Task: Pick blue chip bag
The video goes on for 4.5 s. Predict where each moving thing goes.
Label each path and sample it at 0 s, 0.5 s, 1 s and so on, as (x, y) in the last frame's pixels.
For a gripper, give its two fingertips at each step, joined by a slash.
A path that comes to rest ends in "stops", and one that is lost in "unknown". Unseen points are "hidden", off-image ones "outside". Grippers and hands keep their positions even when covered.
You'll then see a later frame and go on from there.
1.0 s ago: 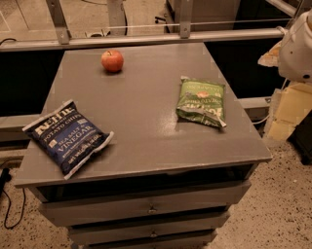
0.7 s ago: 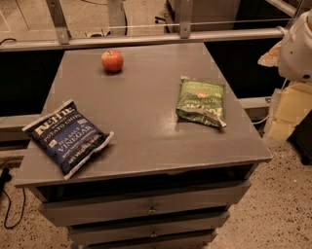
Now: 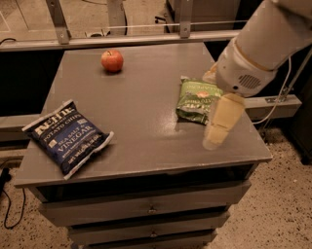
blue chip bag: (68, 138) (68, 138) (68, 138) (68, 138) (68, 138) (67, 137) (65, 133) (65, 124) (69, 105) (66, 91)
robot gripper: (209, 147)/(203, 79) (165, 153)/(164, 90) (143, 157)/(146, 94) (125, 162)/(128, 100) (102, 167)/(108, 105) (84, 165)/(93, 111) (76, 149)/(82, 122) (72, 132)/(76, 121) (78, 109)/(82, 101) (77, 95)/(80, 87)

